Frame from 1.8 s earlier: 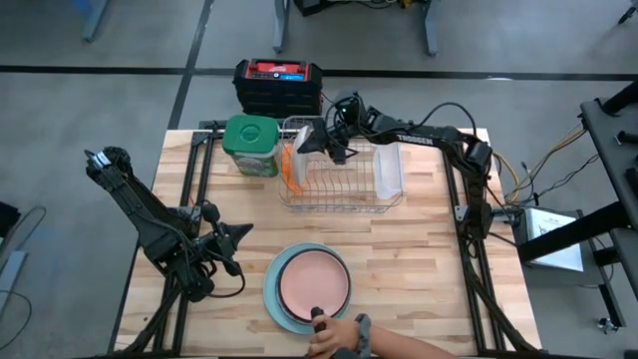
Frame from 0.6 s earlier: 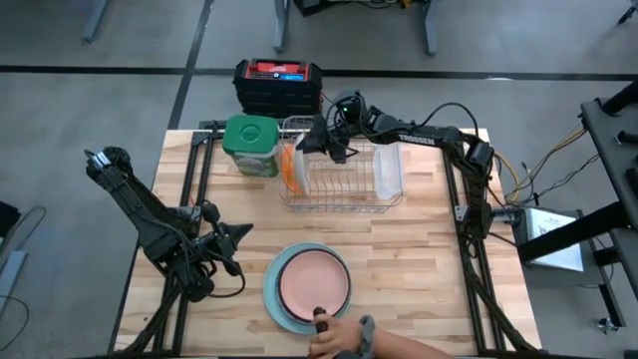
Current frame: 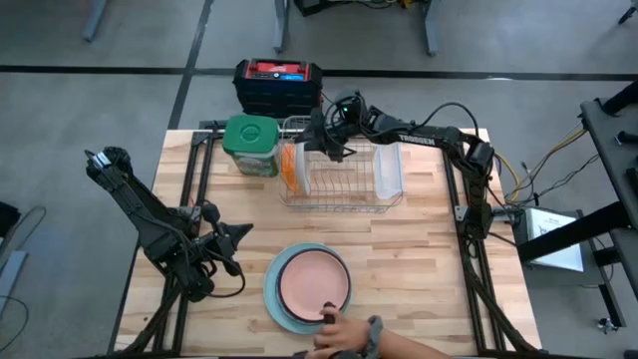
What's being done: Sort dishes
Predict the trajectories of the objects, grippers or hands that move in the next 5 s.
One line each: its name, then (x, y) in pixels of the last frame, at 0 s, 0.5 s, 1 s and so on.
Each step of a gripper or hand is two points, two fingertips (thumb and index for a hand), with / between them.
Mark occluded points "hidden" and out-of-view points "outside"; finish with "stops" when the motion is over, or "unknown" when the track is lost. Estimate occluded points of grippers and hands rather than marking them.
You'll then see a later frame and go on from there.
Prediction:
human hand: (332, 315)/(320, 312) (335, 315)/(322, 312) (334, 320)/(314, 320) (350, 321)/(332, 322) (367, 322)/(350, 323) (380, 323)/(364, 324) outside outside outside outside outside
robot's left gripper: (253, 225)/(253, 225) (253, 225)/(253, 225) (253, 225)/(253, 225) (253, 225)/(253, 225) (253, 225)/(253, 225) (253, 225)/(253, 225) (257, 229)/(257, 229) (266, 225)/(266, 225) (274, 225)/(274, 225) (278, 229)/(278, 229) (290, 246)/(290, 246)
robot's right gripper: (300, 149)/(295, 142) (300, 145)/(293, 134) (299, 148)/(291, 135) (300, 152)/(291, 139) (303, 151)/(293, 137) (326, 140)/(315, 125) (344, 124)/(345, 104) (349, 165)/(349, 149) (352, 175)/(353, 160) (353, 190)/(354, 176) (351, 205)/(350, 190)

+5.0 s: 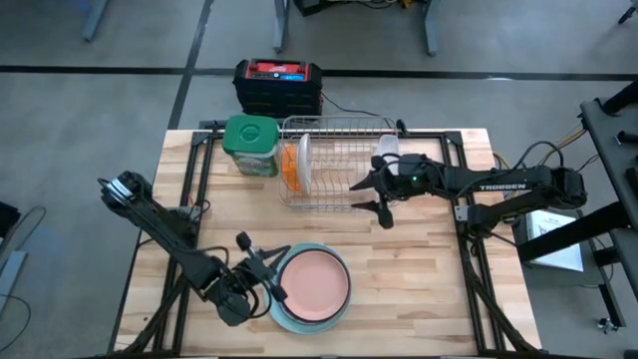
pink plate: (314, 285) (314, 285) (314, 285) (314, 285) (314, 285) (314, 285) (314, 283) (324, 285) (334, 273) (336, 238) (337, 198)
robot's left gripper: (290, 246)/(290, 246) (303, 276)/(303, 276) (294, 280)/(294, 280) (285, 287)/(285, 287) (286, 288)/(286, 288) (286, 287)/(286, 287) (287, 284)/(287, 284) (288, 287)/(288, 287) (271, 300)/(271, 300) stops
robot's right gripper: (351, 205)/(350, 190) (371, 244)/(365, 231) (351, 253)/(349, 241) (339, 261)/(341, 250) (335, 259)/(337, 247) (331, 263)/(333, 251) (328, 260)/(329, 252) (327, 254)/(327, 253) (330, 240)/(330, 240) (354, 190)/(354, 190) (353, 158)/(353, 158)

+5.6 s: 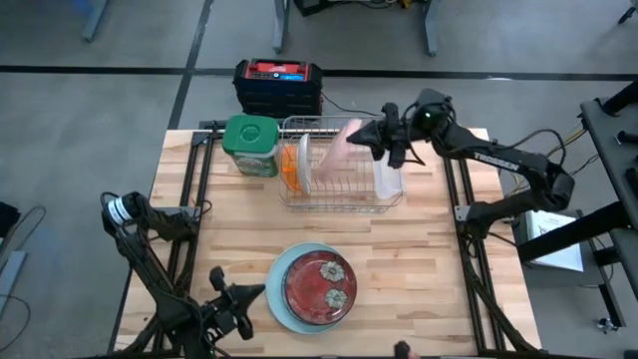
pink plate: (337, 151) (329, 152) (322, 153) (321, 153) (320, 154) (318, 155) (318, 158) (317, 163) stops
human hand: (411, 352)/(401, 357) (381, 353)/(370, 357) (351, 354)/(339, 357) (348, 353)/(336, 357) (345, 352)/(334, 357) (339, 349)/(327, 354) (336, 344)/(324, 350) (333, 341)/(321, 346) (339, 336)/(326, 340) (349, 327)/(334, 329) (370, 330)/(352, 332)
robot's right gripper: (348, 141)/(348, 141) (331, 153)/(331, 153) (324, 160)/(324, 160) (322, 162)/(322, 162) (322, 162)/(322, 162) (318, 162)/(318, 162) (317, 164)/(317, 164) (316, 168)/(316, 168) (316, 167)/(315, 167) (318, 156)/(316, 155) (323, 144)/(320, 143)

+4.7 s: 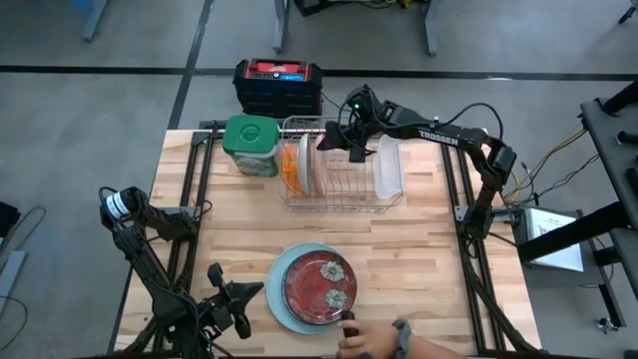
human hand: (353, 324)/(338, 324) (382, 334)/(362, 337) outside outside outside outside outside outside outside outside outside
robot's left gripper: (263, 284)/(263, 285) (263, 285)/(263, 285) (266, 283)/(266, 283) (269, 292)/(269, 292) (273, 293)/(273, 293) (273, 289)/(273, 289) (283, 292)/(283, 292) (285, 290)/(285, 290) (286, 290)/(286, 290) (288, 286)/(288, 286) (291, 285)/(291, 285)
robot's right gripper: (320, 151)/(318, 150) (328, 134)/(325, 133) (351, 120)/(351, 117) (366, 184)/(365, 182) (376, 225)/(376, 224) (373, 245)/(374, 243) (367, 259)/(367, 258) (354, 265)/(355, 263) (350, 267)/(353, 262) (344, 271)/(348, 266) (341, 260)/(342, 258)

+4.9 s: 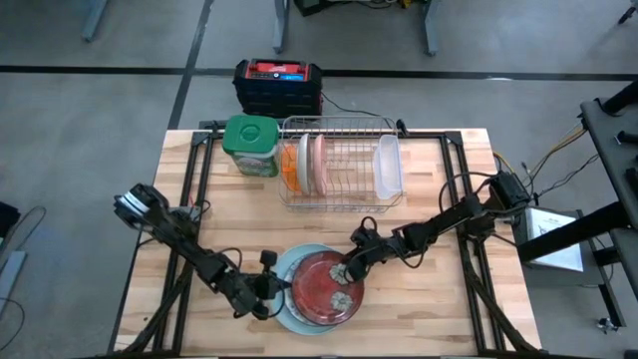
dark red flower plate: (328, 287) (329, 288) (333, 281) (340, 257) (347, 233) (354, 206) (364, 165) (357, 158) (343, 152) (343, 154) (342, 158)
human hand: outside outside outside outside outside outside outside (420, 340)/(406, 349) (393, 321)/(381, 330) (387, 323)/(375, 332) (382, 326)/(370, 335)
robot's left gripper: (291, 285)/(291, 285) (292, 282)/(292, 282) (289, 278)/(289, 278) (285, 275)/(285, 275) (282, 272)/(282, 272) (276, 282)/(276, 282) (271, 288)/(271, 288) (271, 278)/(271, 278) (271, 272)/(271, 272) (270, 265)/(270, 265) (270, 263)/(270, 263)
robot's right gripper: (341, 261)/(343, 258) (341, 258)/(341, 258) (341, 250)/(341, 250) (344, 243)/(344, 243) (352, 225)/(352, 225) (363, 177)/(363, 177) (370, 136)/(370, 136) (357, 135)/(357, 135) (350, 136)/(350, 136) (353, 144)/(353, 144) (352, 150)/(352, 150)

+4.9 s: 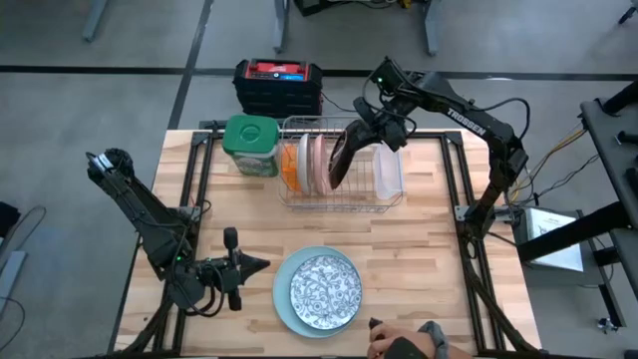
human hand: (382, 326)/(370, 335) (381, 326)/(369, 335) (380, 325)/(368, 334) (379, 322)/(366, 330) (379, 322)/(366, 327) (379, 322)/(365, 326) (384, 328)/(369, 334) (391, 336)/(376, 345) outside outside outside
robot's left gripper: (270, 263)/(270, 263) (270, 263)/(270, 263) (269, 260)/(269, 260) (269, 260)/(269, 260) (269, 260)/(269, 260) (269, 260)/(269, 260) (269, 260)/(269, 260) (271, 257)/(271, 257) (282, 264)/(282, 264) (287, 282)/(287, 282) (289, 293)/(289, 293)
robot's right gripper: (352, 149)/(352, 149) (352, 152)/(352, 152) (351, 153)/(351, 153) (348, 155)/(348, 155) (348, 158)/(348, 158) (347, 158)/(346, 157) (347, 158)/(345, 156) (348, 146)/(347, 144) (362, 165)/(362, 165) (371, 218)/(371, 218) (374, 260)/(374, 260)

